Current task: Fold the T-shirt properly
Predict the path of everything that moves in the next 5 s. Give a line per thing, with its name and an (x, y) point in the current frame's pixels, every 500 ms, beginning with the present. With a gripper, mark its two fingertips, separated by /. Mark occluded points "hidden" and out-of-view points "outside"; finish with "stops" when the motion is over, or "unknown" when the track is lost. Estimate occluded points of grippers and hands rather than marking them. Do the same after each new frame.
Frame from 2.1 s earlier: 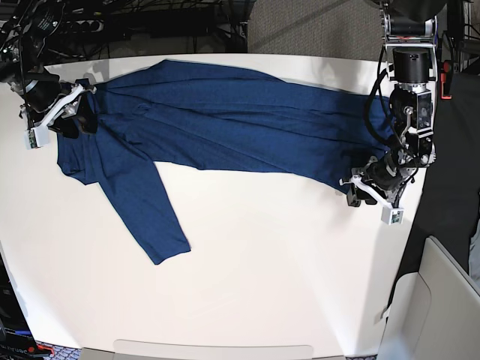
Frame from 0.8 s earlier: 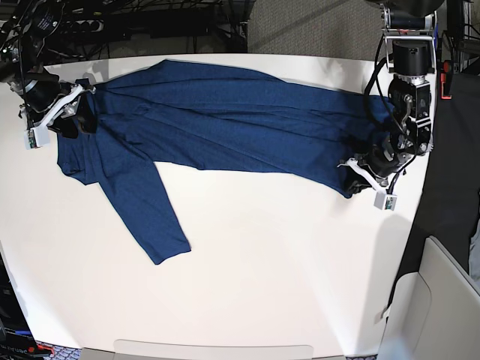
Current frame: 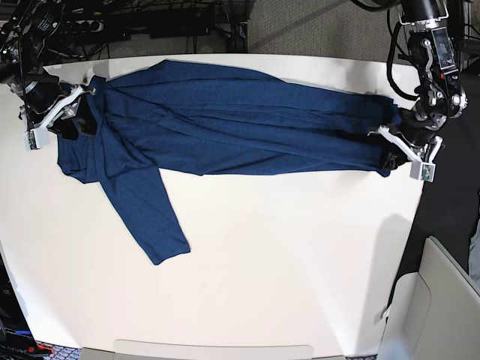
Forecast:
blue long-sleeved T-shirt: (206, 133) (206, 133) (206, 133) (206, 133) (207, 133) (207, 133) (208, 131) (210, 125) (213, 122) stops
robot's left gripper: (385, 167)/(383, 166) (376, 148)/(375, 148) (388, 145)/(380, 145) (387, 145)/(380, 146) (387, 145)/(380, 146) (387, 145)/(380, 146) (387, 146)/(380, 147) (388, 146)/(381, 147) (388, 145)/(381, 146) (388, 142)/(381, 143) (390, 150)/(382, 151)
robot's right gripper: (96, 126)/(80, 131) (94, 134)/(78, 139) (76, 173)/(60, 175) (121, 219)/(105, 221) (139, 218)/(124, 220) (151, 214)/(136, 216) (166, 206)/(165, 206) (239, 190)/(239, 190) (295, 149)/(294, 150) (320, 129)/(313, 140) (299, 144)/(290, 157)

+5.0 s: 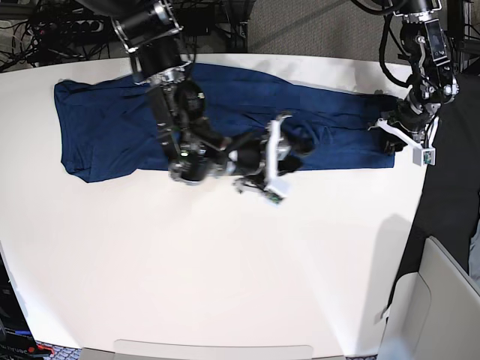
blue long-sleeved T-shirt: (213, 121) (213, 121) (213, 121) (213, 121) (213, 121) (210, 121) (198, 121) (179, 121) (169, 121) stops
robot's left gripper: (390, 148)/(382, 149) (391, 150)/(380, 151) (407, 150)/(388, 153) (407, 133)/(388, 136) (384, 135)/(365, 136) (366, 138)/(364, 138) (332, 158)/(328, 158) (248, 158)/(245, 157) (194, 150)/(191, 147) (204, 163)/(188, 148) (290, 145)/(271, 136)
robot's right gripper: (308, 143)/(300, 156) (299, 140)/(289, 153) (267, 147)/(257, 160) (218, 148)/(207, 161) (194, 147)/(183, 159) (166, 148)/(153, 158) (132, 144)/(119, 152) (125, 143)/(112, 151) (122, 146)/(109, 154) (123, 146)/(109, 154) (118, 148)/(104, 155)

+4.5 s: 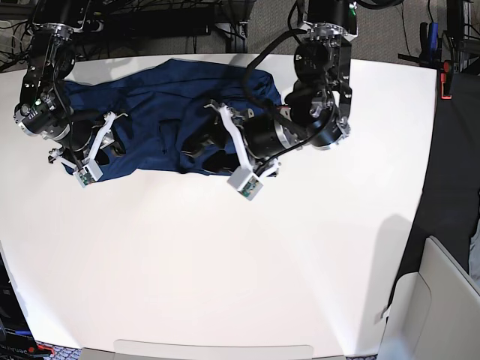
robot's left gripper: (204, 163)/(188, 148) (290, 145)/(271, 136) (228, 127)/(212, 110) (213, 134)/(197, 120) (176, 107)/(168, 89) (294, 159)/(279, 148) (310, 132)/(294, 129) (277, 127)/(263, 124) (283, 124)/(269, 121) (283, 121)/(266, 115) (270, 110)/(253, 104)
robot's right gripper: (123, 146)/(109, 154) (118, 148)/(104, 155) (123, 147)/(110, 155) (116, 147)/(101, 155) (110, 150)/(95, 158) (104, 149)/(90, 156) (84, 140)/(69, 146) (76, 138)/(62, 144) stops

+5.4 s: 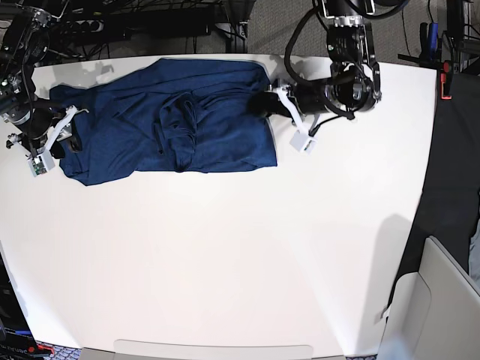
blue long-sleeved T-shirt: (169, 119) (199, 130) (199, 130) (202, 130) (206, 130) (210, 130) (199, 129) (188, 127) stops
robot's left gripper: (255, 110)/(252, 109) (298, 151)/(296, 150) (298, 149)/(295, 149) (296, 149)/(293, 148) (293, 144)/(290, 143) (293, 144)/(290, 143) (293, 144)/(290, 143) (271, 136)/(269, 136) stops
robot's right gripper: (80, 143)/(66, 149) (67, 128)/(53, 132) (103, 108)/(87, 111) (110, 99)/(94, 102) (121, 113)/(105, 113) (159, 122)/(142, 125) (131, 135)/(129, 136) (136, 143)/(135, 143) (87, 122)/(68, 125) (117, 123)/(98, 127) (123, 114)/(104, 117)

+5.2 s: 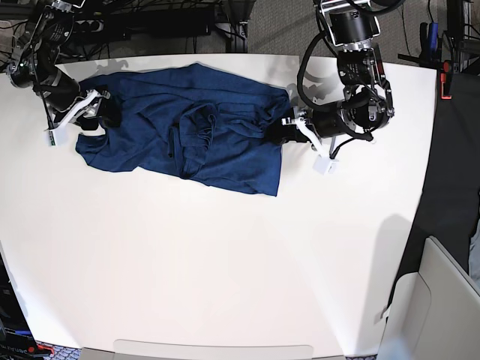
blue long-sleeved T-shirt: (187, 127) (189, 127) (195, 127) (217, 128) (232, 135) (237, 136) (239, 136) (240, 136) (240, 136) (250, 135) (249, 135)
robot's left gripper: (271, 135)/(269, 135) (271, 136)/(269, 136) (271, 136)/(269, 136) (272, 136)/(270, 136) (272, 134)/(270, 134) (273, 134)/(271, 134) (278, 134)/(275, 133) (278, 134)/(275, 134) (279, 134)/(275, 133) (283, 134)/(279, 134) (296, 135)/(292, 135)
robot's right gripper: (120, 119)/(100, 122) (141, 120)/(122, 124) (140, 119)/(137, 119) (190, 150)/(187, 151) (257, 168)/(255, 169) (288, 149)/(280, 156) (244, 142)/(233, 152) (177, 130)/(164, 139) (182, 130)/(170, 137) (208, 129)/(206, 131) (209, 128)/(201, 134)

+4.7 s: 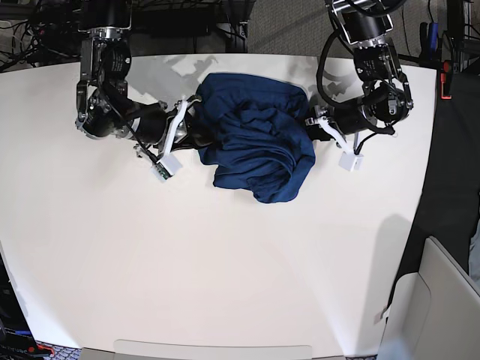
blue long-sleeved T-shirt: (256, 134) (245, 135) (253, 133) (265, 129) (277, 128) (259, 129) (252, 130) (248, 130) stops
robot's left gripper: (297, 135)/(293, 135) (292, 136)/(284, 136) (317, 139)/(307, 140) (305, 138)/(294, 140) (340, 137)/(330, 141) (294, 134)/(285, 137) (308, 136)/(300, 139) (345, 156)/(333, 158) (351, 154)/(339, 155) (347, 146)/(335, 148) (346, 146)/(334, 148)
robot's right gripper: (211, 133)/(208, 135) (202, 118)/(184, 133) (201, 123)/(184, 135) (200, 123)/(183, 135) (203, 122)/(187, 135) (202, 121)/(185, 134) (202, 122)/(185, 134) (201, 117)/(185, 130) (198, 101)/(181, 113) (171, 95)/(153, 107) (185, 105)/(168, 114)

